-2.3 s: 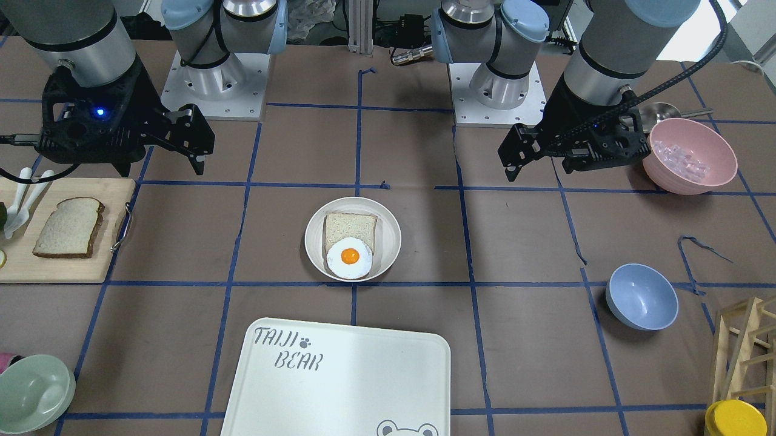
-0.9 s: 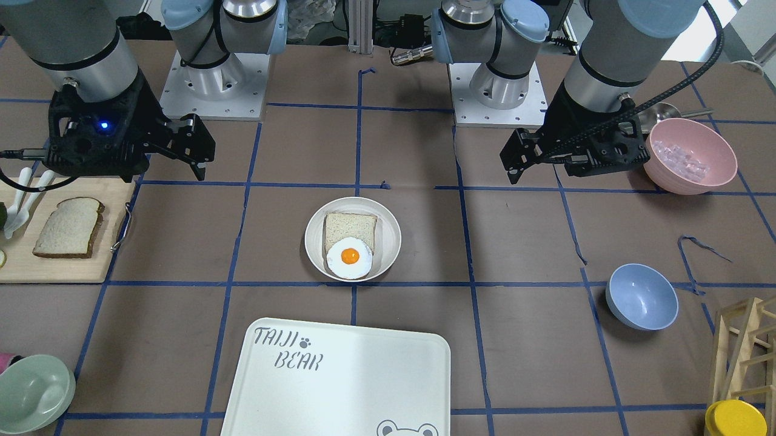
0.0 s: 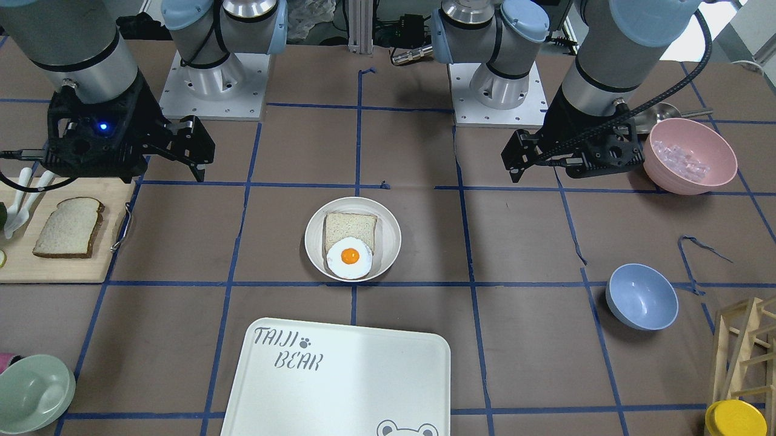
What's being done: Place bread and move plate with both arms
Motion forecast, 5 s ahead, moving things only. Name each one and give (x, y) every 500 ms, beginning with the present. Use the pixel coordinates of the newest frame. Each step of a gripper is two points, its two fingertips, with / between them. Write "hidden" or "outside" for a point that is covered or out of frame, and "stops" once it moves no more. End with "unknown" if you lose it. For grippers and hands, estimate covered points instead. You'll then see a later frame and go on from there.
bread slice with brown crust: (69, 228) (69, 228) (69, 228) (69, 228) (69, 228) (68, 230) (64, 235) (76, 241) (152, 245) (268, 242) (305, 244)
robot's right gripper: (199, 176)/(133, 177) (179, 194)/(122, 189) (134, 223)/(87, 215) (110, 219)/(83, 213) (103, 231)/(82, 227) (99, 228)/(90, 226) (91, 226)/(90, 226) (83, 220)/(82, 220) (176, 224)/(175, 224) (289, 214)/(288, 214) (339, 213)/(338, 213)

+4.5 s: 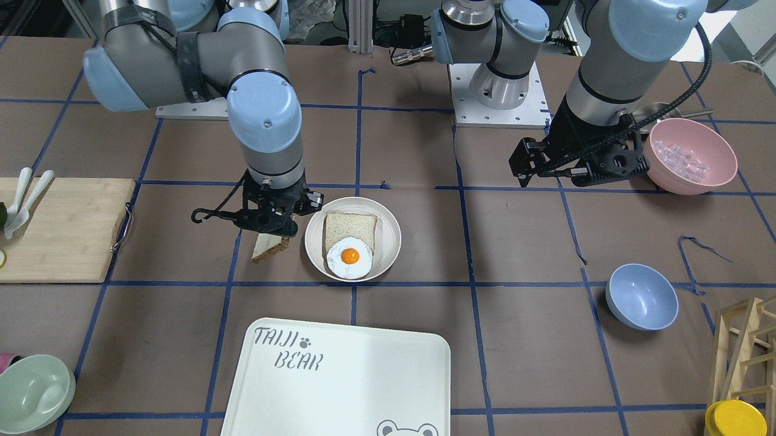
bread slice with brown crust: (269, 242) (305, 244) (334, 245) (340, 242) (346, 240) stops
robot's left gripper: (575, 173)/(523, 182) (575, 175)/(523, 184) (574, 176)/(522, 185) (573, 178)/(521, 186) (573, 178)/(521, 186) (575, 181)/(523, 190) (544, 200)/(493, 204) (480, 225)/(433, 220) (446, 238)/(405, 231) (427, 244)/(392, 235) (420, 248)/(387, 239)
robot's right gripper: (289, 214)/(288, 214) (339, 213)/(338, 213) (349, 217)/(348, 217) (360, 219)/(356, 218) (373, 226)/(336, 225) (276, 223)/(221, 226) (205, 173)/(140, 178) (207, 168)/(141, 169) (207, 175)/(141, 174) (201, 180)/(134, 178) (194, 181)/(127, 179)

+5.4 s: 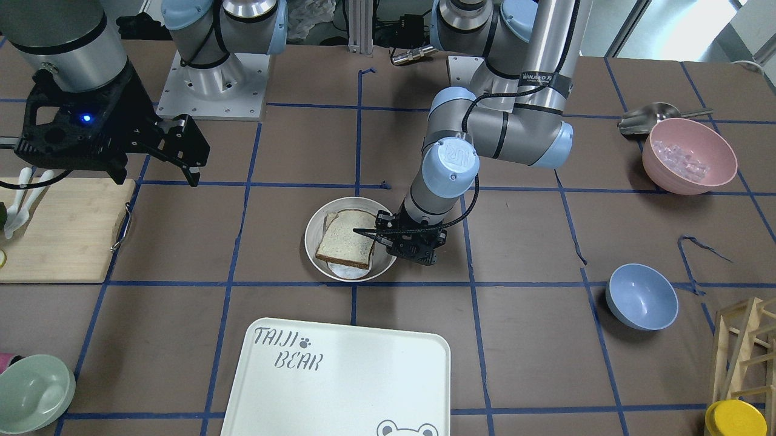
bread slice with brown crust: (348, 239) (342, 239) (340, 263) (341, 307) (343, 351) (342, 376) (340, 389) (339, 402) stops
round white plate: (353, 239) (349, 240) (347, 264) (349, 307) (350, 350) (349, 373) (347, 385) (345, 397) stops
pale bread slice: (350, 234) (345, 235) (344, 260) (344, 303) (345, 347) (344, 370) (342, 383) (340, 395) stops
fried egg: (349, 257) (345, 258) (345, 284) (348, 332) (352, 380) hidden hidden hidden hidden hidden hidden
robot's left gripper: (411, 249)/(388, 241) (397, 245)/(395, 245) (390, 245)/(388, 244) (407, 269)/(405, 269) (414, 336)/(412, 335) (406, 388)/(404, 388) (405, 400)/(396, 400) (446, 390)/(401, 391) (510, 334)/(457, 339) (551, 236)/(495, 243) (551, 188)/(496, 195)

